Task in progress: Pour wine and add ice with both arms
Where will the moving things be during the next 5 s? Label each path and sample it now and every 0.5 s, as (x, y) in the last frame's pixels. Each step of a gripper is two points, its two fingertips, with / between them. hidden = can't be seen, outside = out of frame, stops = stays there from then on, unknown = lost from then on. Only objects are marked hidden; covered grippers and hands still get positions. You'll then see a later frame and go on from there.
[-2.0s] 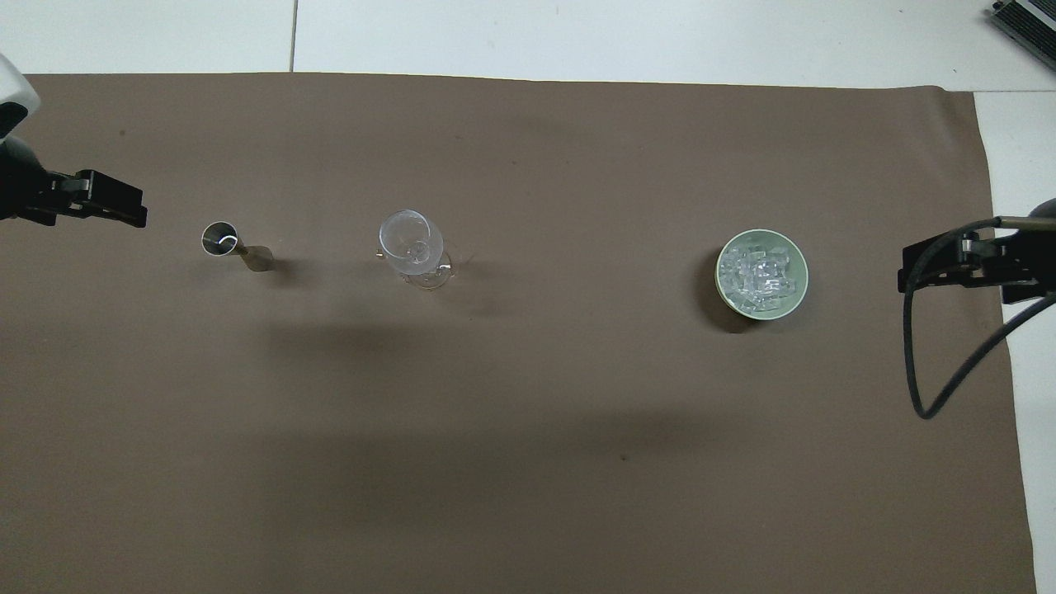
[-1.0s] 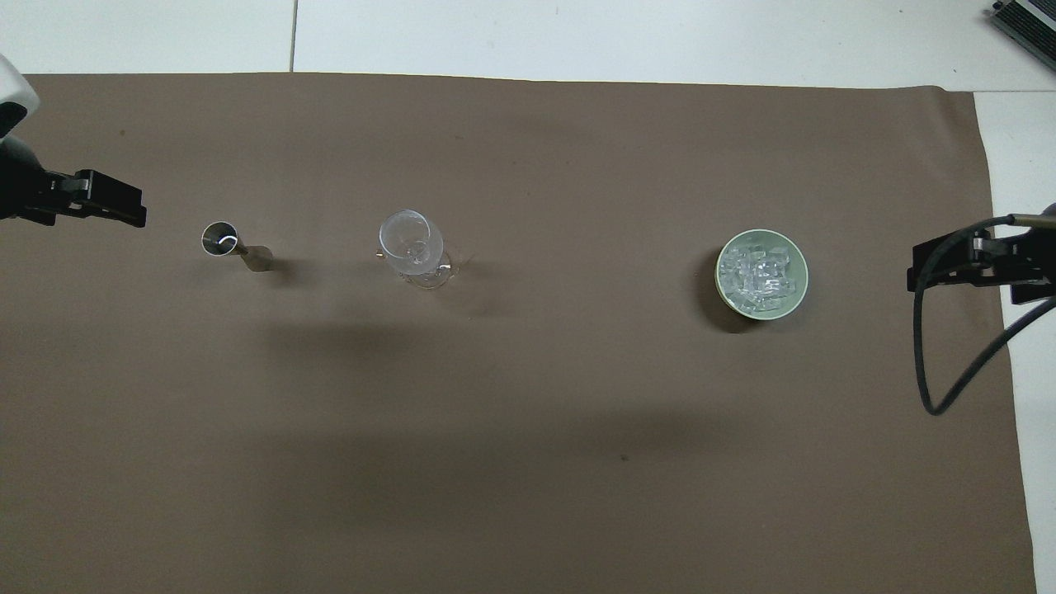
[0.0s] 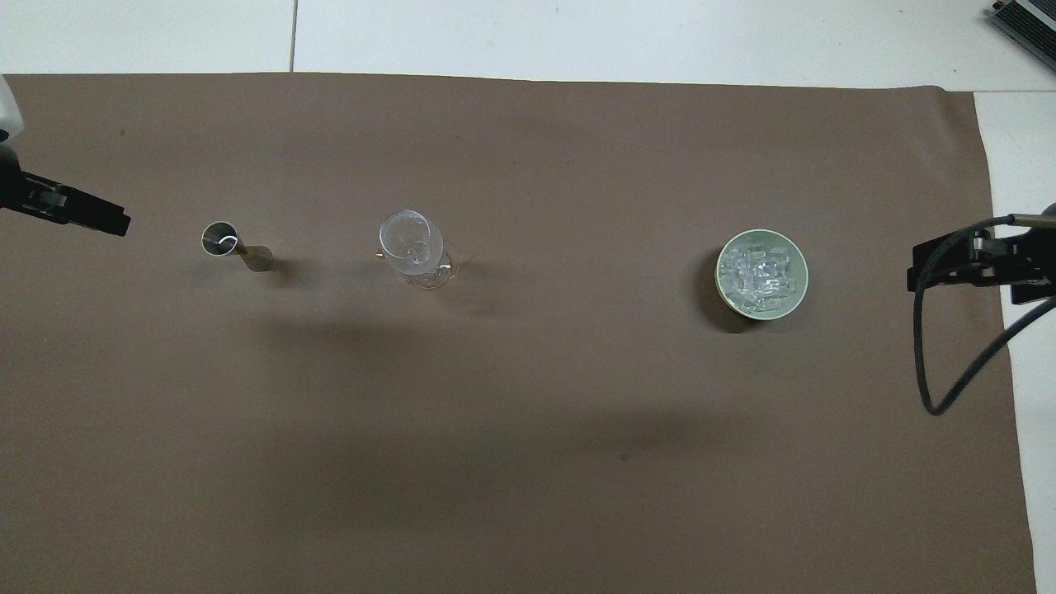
robot's left gripper: (119, 224)/(38, 203) (109, 230)/(42, 196) (76, 237)/(46, 189) (106, 254)/(98, 197) (166, 268)/(167, 210) (215, 272)/(217, 217) (225, 264)/(222, 206) (242, 267)/(240, 216) (245, 259)/(243, 225) (247, 252)/(246, 234) (248, 250)/(248, 237)

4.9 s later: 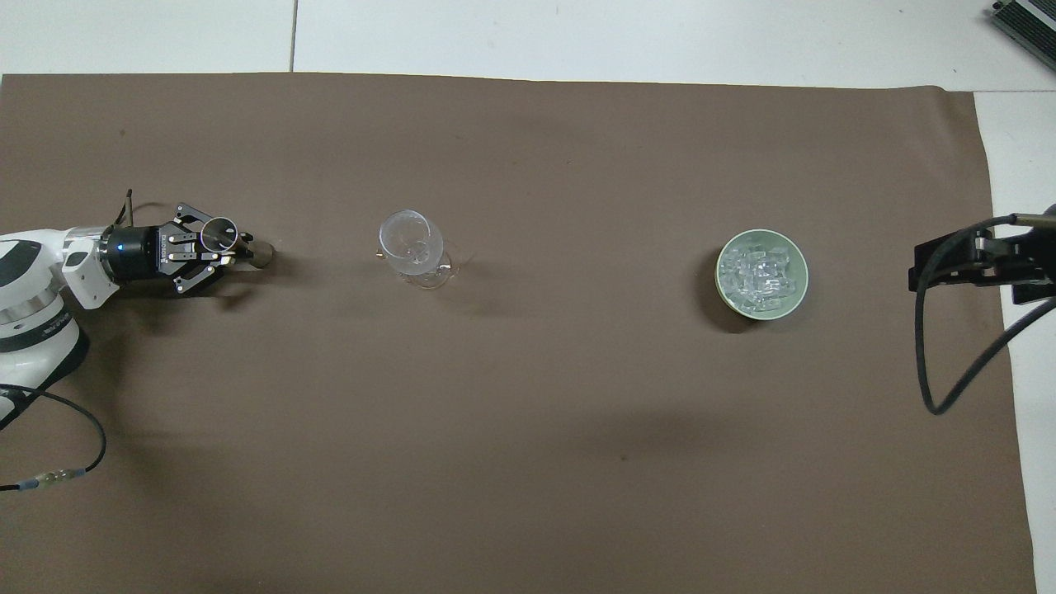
metal jigger: (234, 243) (223, 220) (251, 200) (305, 206) (326, 213) (342, 217) (344, 218) (349, 218) stops
robot's left gripper: (248, 250)/(248, 237) (237, 230)/(238, 216) (265, 213)/(267, 197) (328, 221)/(331, 205) (335, 229)/(338, 214) (352, 229)/(354, 214) (339, 233)/(342, 218) (347, 232)/(349, 217) (354, 234)/(355, 219) (344, 232)/(345, 217) (346, 233)/(346, 218)

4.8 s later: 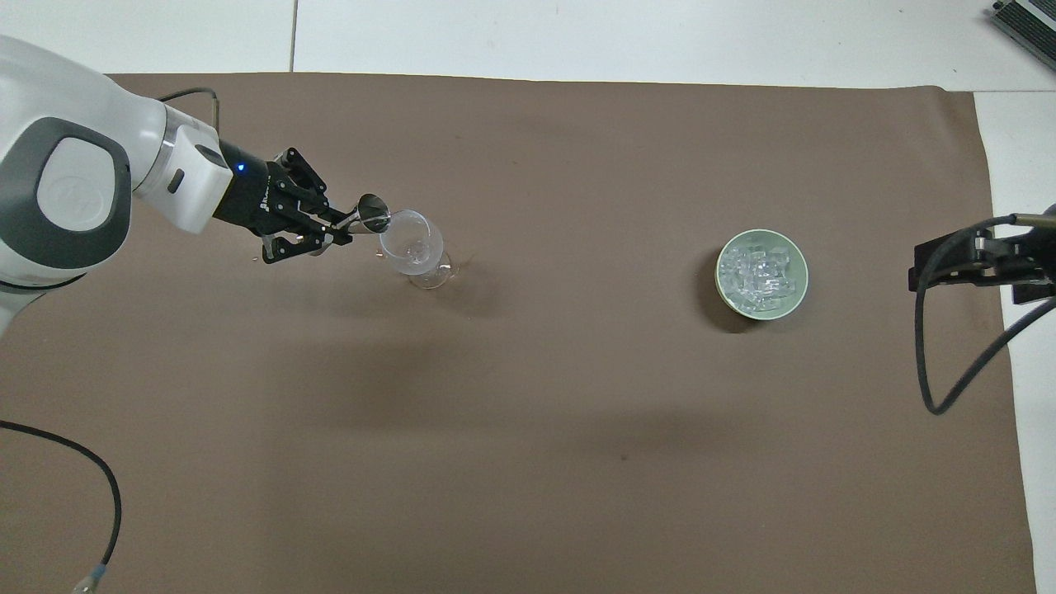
metal jigger: (355, 219) (357, 220) (359, 222) (359, 221) (361, 222) (367, 226) hidden hidden (361, 223) (318, 200) (261, 198)
robot's left gripper: (346, 235)/(347, 221) (343, 234)/(343, 219) (338, 233)/(338, 218) (338, 235)/(338, 220) (344, 231)/(343, 216) (349, 238)/(348, 222) (342, 236)/(342, 220) (349, 238)/(348, 222) (343, 235)/(341, 218) (296, 217)/(295, 201) (254, 215)/(256, 200)
robot's right gripper: (1012, 292)/(914, 281) (1012, 292)/(914, 281) (1012, 292)/(914, 281) (1012, 292)/(914, 281) (1012, 292)/(914, 281) (1012, 292)/(914, 281) (1012, 292)/(914, 281) (1012, 292)/(914, 281) (1021, 279)/(924, 266) (966, 257)/(879, 248) (874, 256)/(804, 249)

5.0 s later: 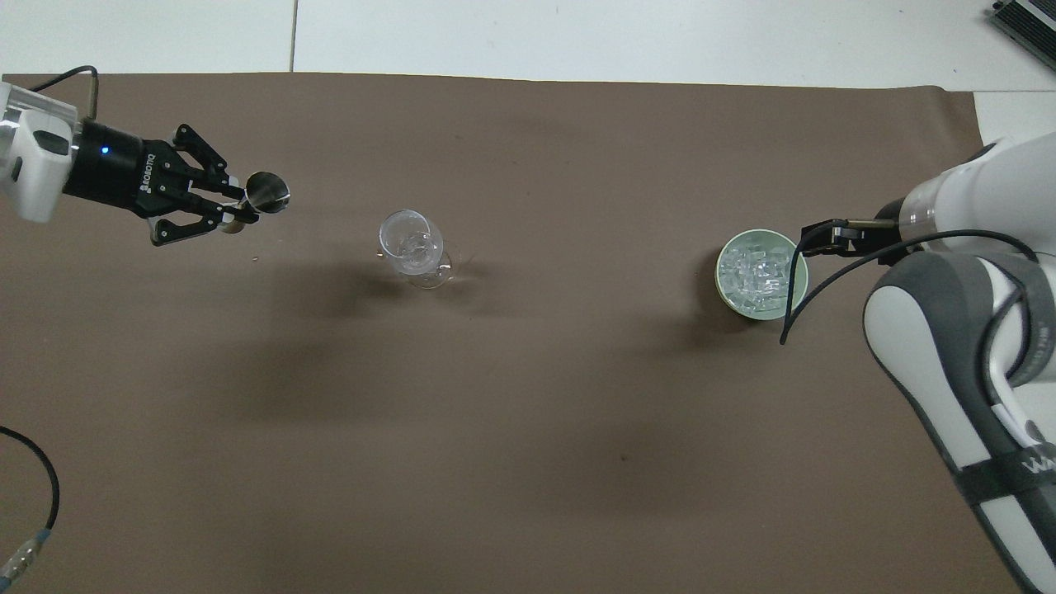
metal jigger: (259, 198) (220, 220) (181, 238) (165, 249) (176, 252) (177, 240) (192, 216) stops
clear ice cube: (762, 274) (762, 274) (762, 274) (762, 274) hidden hidden hidden hidden (658, 226) (577, 216) (518, 216)
robot's left gripper: (253, 216)/(255, 200) (231, 232)/(232, 218) (194, 248)/(194, 234) (191, 262)/(191, 249) (190, 262)/(189, 250) (189, 251)/(187, 239) (205, 223)/(202, 211) (209, 218)/(206, 206) (203, 221)/(196, 196) (178, 239)/(168, 200) (115, 256)/(115, 214)
robot's right gripper: (872, 255)/(803, 249) (813, 256)/(748, 258) (806, 257)/(748, 263) (788, 264)/(742, 271) (775, 267)/(754, 270) (780, 246)/(764, 248) (815, 232)/(797, 233) (769, 239)/(750, 238) (679, 224)/(661, 218) (588, 213)/(572, 200) (518, 215)/(504, 200)

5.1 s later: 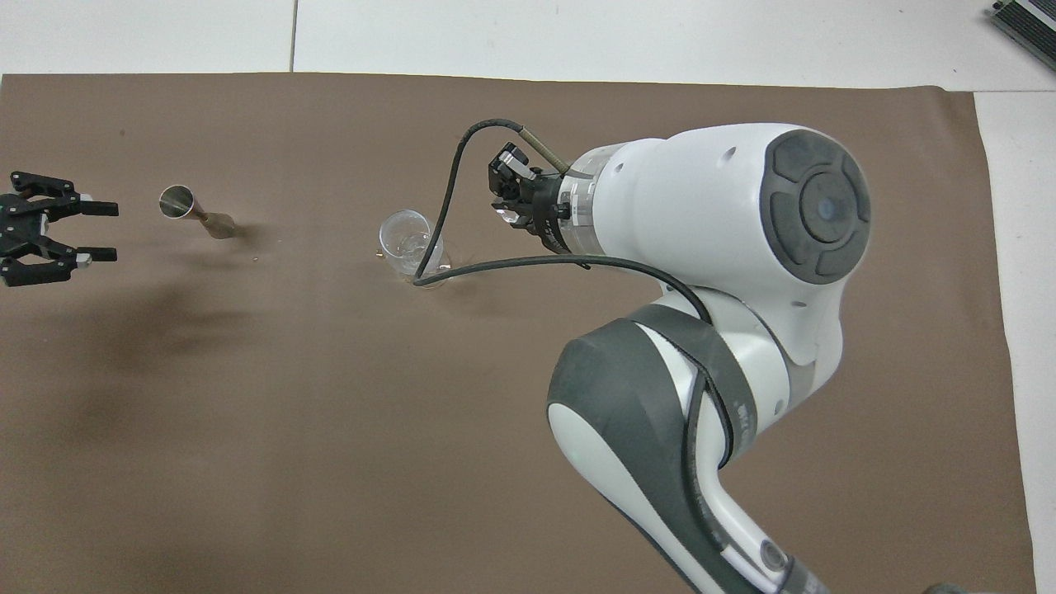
clear ice cube: (508, 216) (481, 224) (424, 240) (416, 226) hidden hidden hidden hidden (416, 251) stops
robot's left gripper: (113, 252)/(113, 210) (136, 233)/(125, 195) (156, 244)/(111, 218) (121, 244)/(40, 242) (104, 248)/(10, 253) (112, 249)/(14, 253) (126, 251)/(29, 248) (104, 251)/(6, 248) (106, 250)/(9, 245) (93, 227)/outside (98, 227)/(3, 224)
robot's right gripper: (513, 217)/(499, 202) (488, 225)/(473, 211) (429, 244)/(413, 231) (416, 231)/(401, 219) (401, 236)/(385, 226) (406, 232)/(389, 222) (406, 232)/(389, 222) (409, 235)/(384, 220) (427, 228)/(390, 205) (596, 240)/(524, 199) (822, 259)/(734, 229)

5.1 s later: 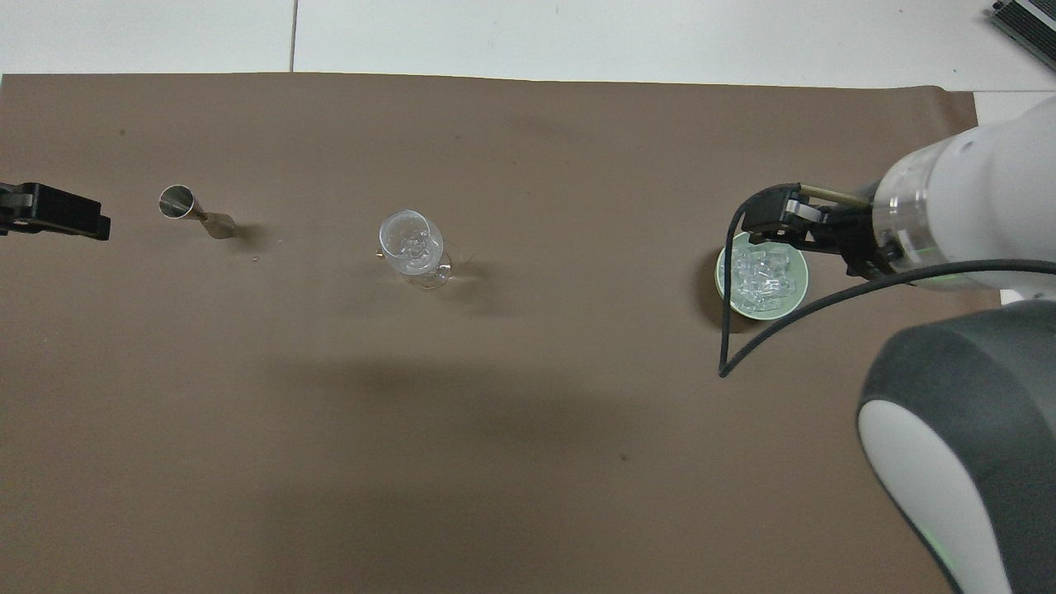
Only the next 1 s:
robot's right gripper: (846, 263)/(756, 234) (965, 278)/(866, 265) (995, 302)/(892, 294)

